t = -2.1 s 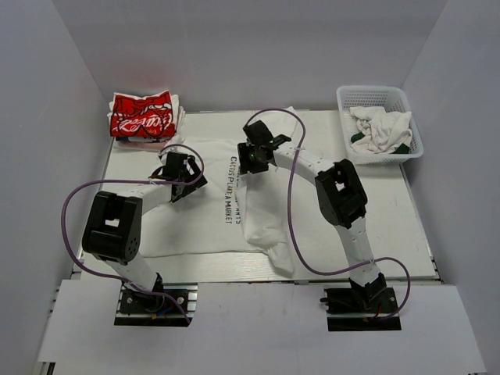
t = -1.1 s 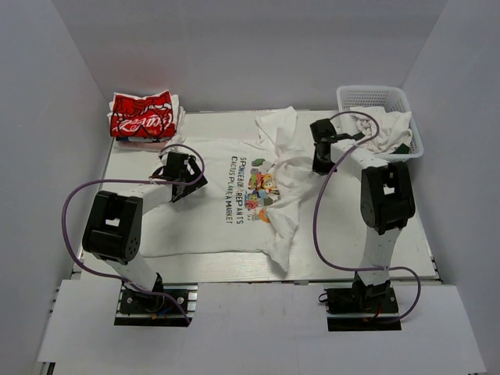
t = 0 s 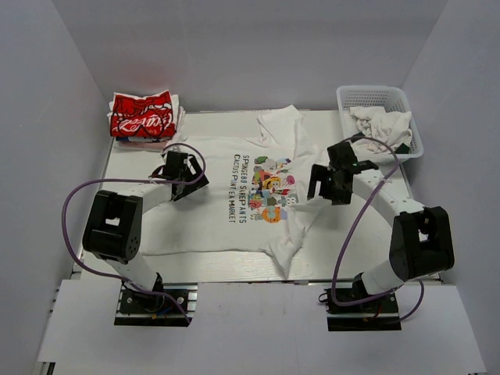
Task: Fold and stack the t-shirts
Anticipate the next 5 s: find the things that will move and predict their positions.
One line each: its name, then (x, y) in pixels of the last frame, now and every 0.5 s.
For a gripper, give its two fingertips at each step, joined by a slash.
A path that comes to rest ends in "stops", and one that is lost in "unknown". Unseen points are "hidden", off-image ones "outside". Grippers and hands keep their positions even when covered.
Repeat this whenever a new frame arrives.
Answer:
white SpongeBob t-shirt: (234, 192) (233, 193) (233, 194) (233, 194) (235, 195) (241, 198) (248, 201) (249, 202) (251, 181) (251, 177) (251, 177)
robot's left gripper: (187, 193)/(207, 183) (186, 198)/(206, 187) (185, 200)/(205, 190) (186, 202)/(206, 192) (186, 203)/(205, 193) (184, 204)/(204, 193) (186, 194)/(207, 186) (195, 170)/(216, 164) (200, 148)/(220, 143) (190, 155)/(211, 149) (226, 200)/(244, 197)
robot's right gripper: (309, 198)/(332, 203) (320, 212)/(320, 212) (320, 213)/(341, 224) (295, 196)/(312, 209) (323, 208)/(323, 208) (347, 241)/(353, 248) (335, 194)/(358, 206) (309, 180)/(331, 185) (295, 142)/(315, 146) (291, 145)/(314, 145) (317, 216)/(340, 226)

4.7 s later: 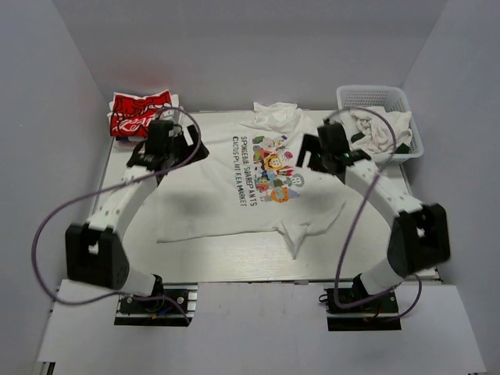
white SpongeBob t-shirt: (251, 177) (251, 177) (251, 177) (251, 177) (247, 171) (244, 168) (244, 168) (244, 168) (244, 168) (244, 168) (247, 172)
robot's left gripper: (185, 160)/(207, 152) (257, 222)/(274, 227) (279, 244)/(298, 255) (294, 244)/(294, 244) (286, 201)/(286, 201) (259, 178)/(277, 175) (219, 168)/(241, 165) (207, 178)/(229, 173) stops
robot's right gripper: (299, 162)/(322, 168) (320, 218)/(342, 230) (315, 218)/(330, 227) (320, 224)/(320, 224) (319, 188)/(319, 188) (294, 166)/(314, 173) (288, 176)/(307, 179) (284, 177)/(302, 180) (284, 169)/(304, 171) (283, 176)/(296, 178) (292, 184)/(292, 184)

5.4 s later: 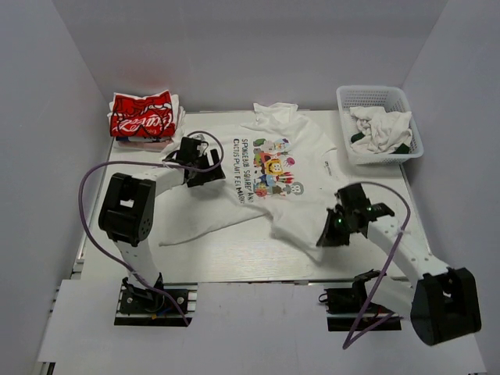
white SpongeBob t-shirt: (252, 178) (254, 183) (255, 184) (255, 184) (255, 184) (255, 184) (255, 184) (254, 183) (250, 173) (247, 166) (247, 165)
robot's left gripper: (203, 182)/(224, 177) (201, 186)/(222, 180) (193, 185)/(215, 178) (162, 243)/(181, 224) (157, 261)/(169, 243) (155, 255)/(163, 242) (162, 240)/(162, 240) (163, 237)/(163, 237) (158, 212)/(158, 212) (156, 189)/(156, 189) (148, 184)/(164, 167)
robot's right gripper: (318, 244)/(318, 244) (333, 230)/(358, 242) (314, 210)/(338, 216) (310, 207)/(334, 210) (292, 253)/(316, 246) (293, 261)/(317, 252) (295, 268)/(319, 260) (311, 251)/(311, 251) (310, 202)/(310, 202) (301, 159)/(301, 159) (286, 148)/(307, 139)

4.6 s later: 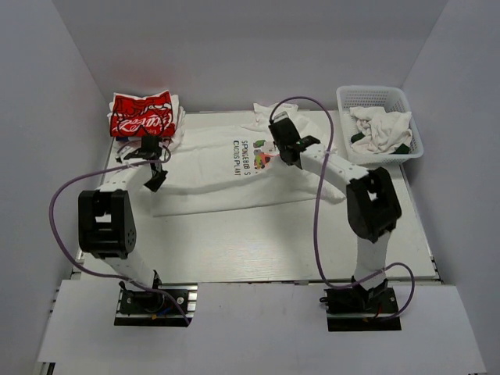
white SpongeBob t-shirt: (247, 165) (247, 165) (247, 165) (246, 164) (243, 162) (244, 164) (249, 174) (259, 204) stops
robot's left gripper: (156, 187)/(156, 186) (149, 186)/(165, 169) (160, 192)/(178, 177) (163, 196)/(181, 181) (163, 196)/(181, 181) (164, 195)/(182, 180) (165, 204)/(182, 188) (167, 245)/(182, 224) (159, 182)/(176, 165) (163, 174)/(175, 163) (171, 171)/(171, 171)
robot's right gripper: (299, 155)/(299, 155) (289, 155)/(311, 146) (277, 173)/(298, 170) (269, 157)/(289, 155) (266, 125)/(287, 123) (289, 166)/(311, 165) (298, 173)/(319, 177) (316, 223)/(339, 231) (294, 139)/(318, 145) (283, 116)/(305, 117) (282, 116)/(302, 118)

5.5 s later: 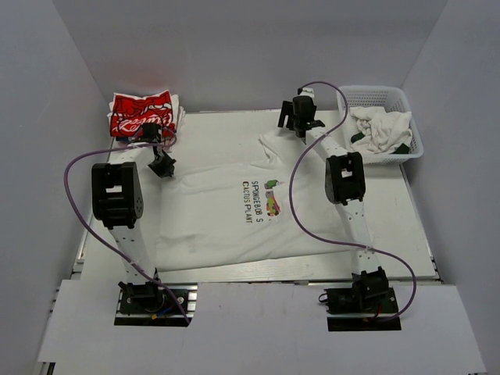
white SpongeBob t-shirt: (259, 209) (259, 209) (259, 209) (258, 213) (256, 225) (255, 230) (255, 230) (252, 224) (238, 200) stops
robot's left gripper: (171, 174)/(171, 174) (171, 177)/(171, 177) (169, 180)/(169, 180) (167, 189)/(167, 189) (166, 211)/(166, 211) (155, 233)/(168, 218) (159, 219)/(177, 199) (181, 231)/(203, 219) (192, 259)/(218, 252) (202, 238)/(228, 238) (207, 250)/(232, 257)
robot's right gripper: (283, 121)/(301, 124) (289, 128)/(289, 128) (292, 129)/(292, 129) (322, 144)/(322, 144) (341, 187)/(341, 187) (335, 225)/(358, 237) (327, 205)/(351, 216) (308, 214)/(331, 219) (262, 150)/(282, 149) (262, 146)/(282, 141) (261, 178)/(282, 175)

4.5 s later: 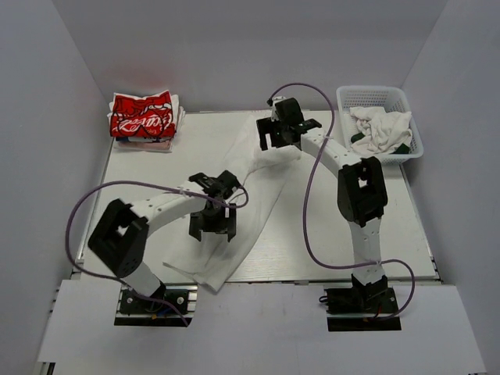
white SpongeBob t-shirt: (239, 203) (241, 202) (253, 192) (256, 191) (260, 190) (260, 190) (260, 192) (259, 194) (260, 183) (259, 172) (259, 165)
robot's left gripper: (202, 240)/(228, 240) (209, 251)/(233, 258) (241, 240)/(264, 248) (224, 234)/(250, 236) (205, 259)/(228, 255) (225, 262)/(226, 261) (224, 262)/(224, 262) (221, 267)/(221, 267) (230, 237)/(230, 237) (232, 181)/(232, 181) (236, 159)/(236, 159)
robot's right gripper: (261, 146)/(282, 141) (261, 177)/(281, 174) (265, 145)/(284, 145) (271, 156)/(292, 152) (276, 251)/(293, 251) (270, 268)/(284, 270) (279, 271)/(279, 271) (285, 284)/(285, 284) (276, 250)/(276, 250) (285, 195)/(285, 195) (287, 169)/(287, 169)

